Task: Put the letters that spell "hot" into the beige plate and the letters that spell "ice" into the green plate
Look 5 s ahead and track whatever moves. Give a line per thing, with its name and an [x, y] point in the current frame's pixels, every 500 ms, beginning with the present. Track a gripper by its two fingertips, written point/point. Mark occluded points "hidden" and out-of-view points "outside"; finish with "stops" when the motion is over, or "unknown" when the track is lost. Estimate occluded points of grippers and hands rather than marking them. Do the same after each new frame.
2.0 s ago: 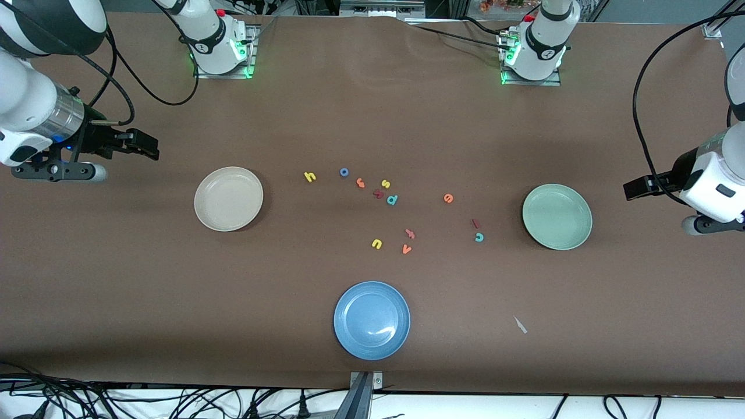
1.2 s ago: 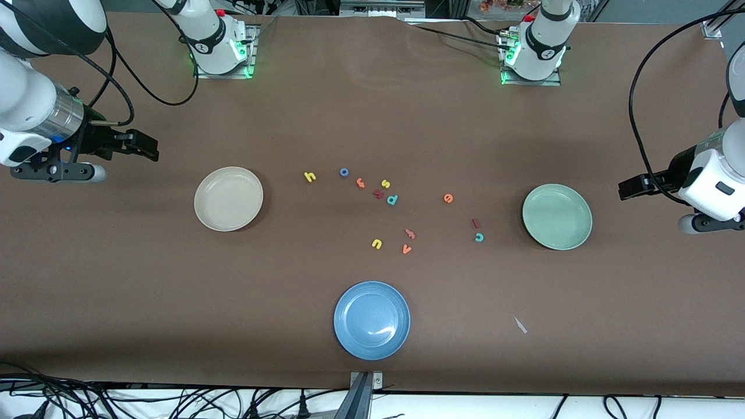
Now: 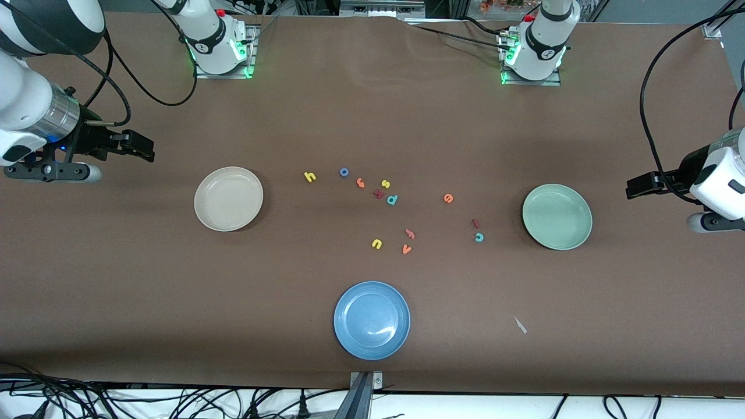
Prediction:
robot's left gripper: [629, 193]/[675, 190] [628, 193]/[674, 190] [628, 193]/[674, 190] [628, 193]/[674, 190] [628, 193]/[674, 190] [628, 193]/[674, 190] [627, 193]/[673, 190] [626, 193]/[672, 190] [623, 193]/[668, 190] [624, 192]/[669, 190] [604, 192]/[647, 191]
robot's right gripper: [108, 157]/[151, 158] [109, 156]/[152, 157] [110, 156]/[153, 156] [117, 154]/[159, 152] [119, 155]/[161, 153] [120, 156]/[161, 153] [121, 157]/[162, 154] [122, 158]/[163, 155] [123, 158]/[164, 154] [123, 158]/[164, 154] [149, 165]/[189, 160]

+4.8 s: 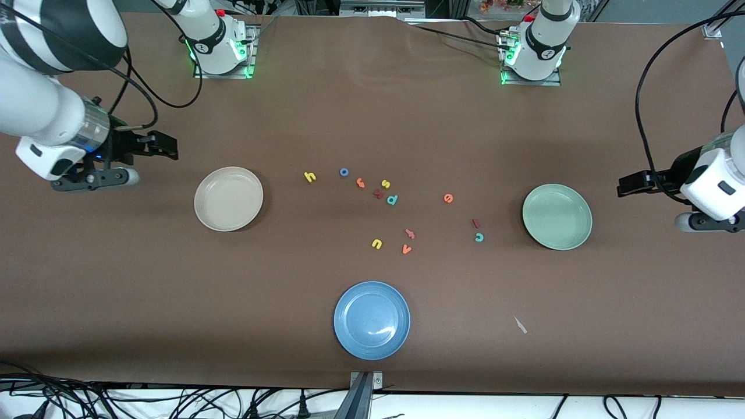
robot's left gripper: [620, 191]/[665, 191] [560, 204]/[600, 199] [507, 226]/[541, 218] [474, 236]/[504, 229] [466, 237]/[494, 231] [467, 240]/[493, 234] [468, 240]/[492, 235] [471, 239]/[487, 236] [474, 238]/[482, 237] [475, 238]/[482, 237] [522, 219]/[530, 219]
robot's right gripper: [133, 160]/[174, 156] [201, 174]/[239, 173] [273, 164]/[308, 163] [295, 167]/[326, 159] [300, 172]/[327, 158] [300, 181]/[324, 165] [303, 183]/[324, 168] [304, 183]/[322, 170] [306, 182]/[319, 173] [309, 180]/[316, 176] [282, 190]/[289, 186]

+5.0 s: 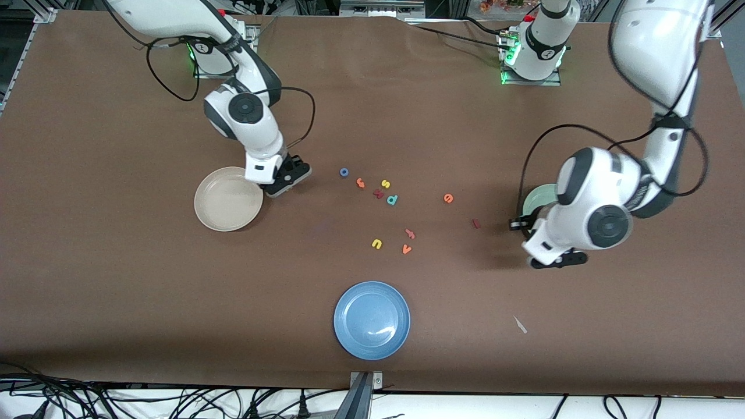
robot's left gripper: [520, 220]/[528, 219] [557, 202]/[565, 202] [545, 201]/[552, 202] [550, 202]/[574, 203] [539, 201]/[571, 195] [488, 224]/[513, 208] [462, 225]/[482, 213] [465, 223]/[482, 214] [469, 220]/[477, 216] [472, 219]/[474, 218] [516, 206]/[519, 205]
robot's right gripper: [283, 190]/[290, 185] [241, 202]/[248, 196] [224, 204]/[240, 193] [257, 192]/[276, 182] [305, 171]/[326, 168] [329, 162]/[348, 164] [333, 168]/[352, 170] [337, 170]/[356, 172] stops

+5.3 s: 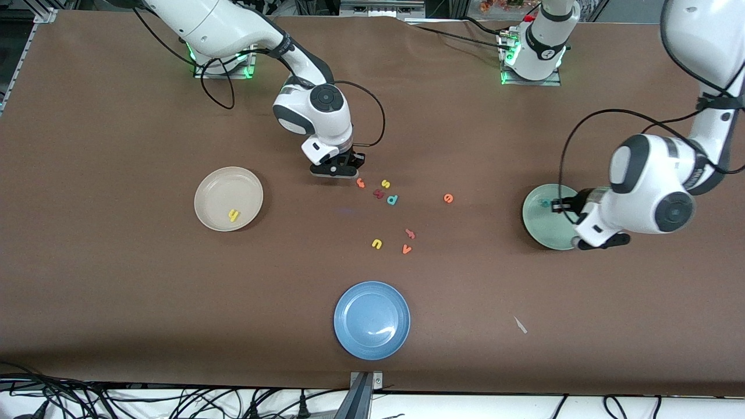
robot's left gripper: [554, 202]/[557, 202] [567, 200]/[569, 200] [555, 202]/[577, 202] [499, 199]/[530, 189] [444, 210]/[468, 195] [440, 206]/[462, 191] [437, 204]/[455, 191] [438, 202]/[450, 194] [443, 200]/[450, 196] [473, 205]/[480, 201] [534, 206]/[543, 203]
robot's right gripper: [340, 171]/[349, 172] [324, 183]/[332, 184] [263, 191]/[273, 191] [227, 197]/[238, 195] [243, 189]/[265, 186] [305, 173]/[327, 175] [333, 167]/[353, 171] [342, 170]/[362, 175] [344, 177]/[363, 185] [347, 179]/[366, 188] [349, 181]/[367, 191]

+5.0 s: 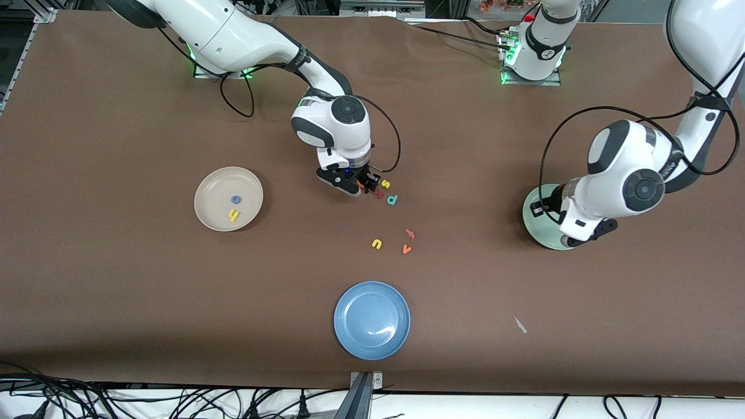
robot's left gripper: [534, 206]/[542, 203] [535, 215]/[543, 212] [539, 221]/[566, 213] [581, 205]/[621, 194] [594, 205]/[637, 192] [597, 209]/[641, 199] [615, 202]/[660, 194] [604, 201]/[647, 195] [602, 182]/[644, 181] [603, 183]/[647, 185] [608, 183]/[654, 186]
robot's right gripper: [349, 181]/[367, 191] [354, 178]/[371, 187] [354, 178]/[370, 187] [354, 180]/[369, 188] [357, 183]/[366, 187] [356, 184]/[364, 188] [341, 192]/[349, 196] [323, 174]/[332, 179] [314, 163]/[325, 167] [275, 172]/[286, 175] [235, 183]/[247, 184]

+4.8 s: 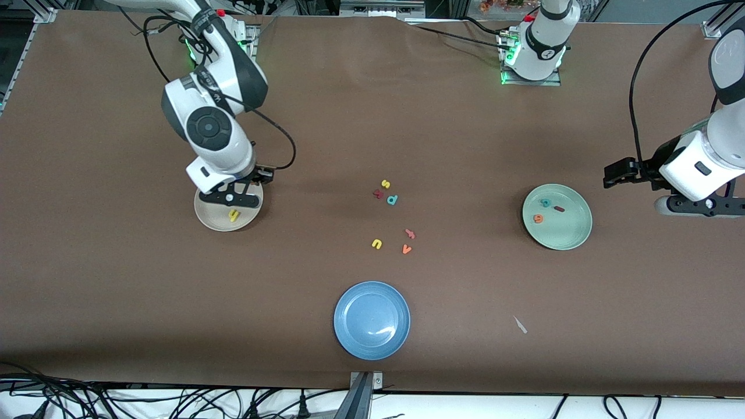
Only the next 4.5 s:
robot's right gripper: [245, 181]/[256, 182] [222, 190]/[233, 190] [217, 188]/[241, 188] [216, 187]/[241, 188] [188, 175]/[222, 176] [158, 169]/[200, 167] [141, 170]/[183, 167] [139, 169]/[181, 165] [133, 169]/[176, 166] [123, 154]/[166, 153]

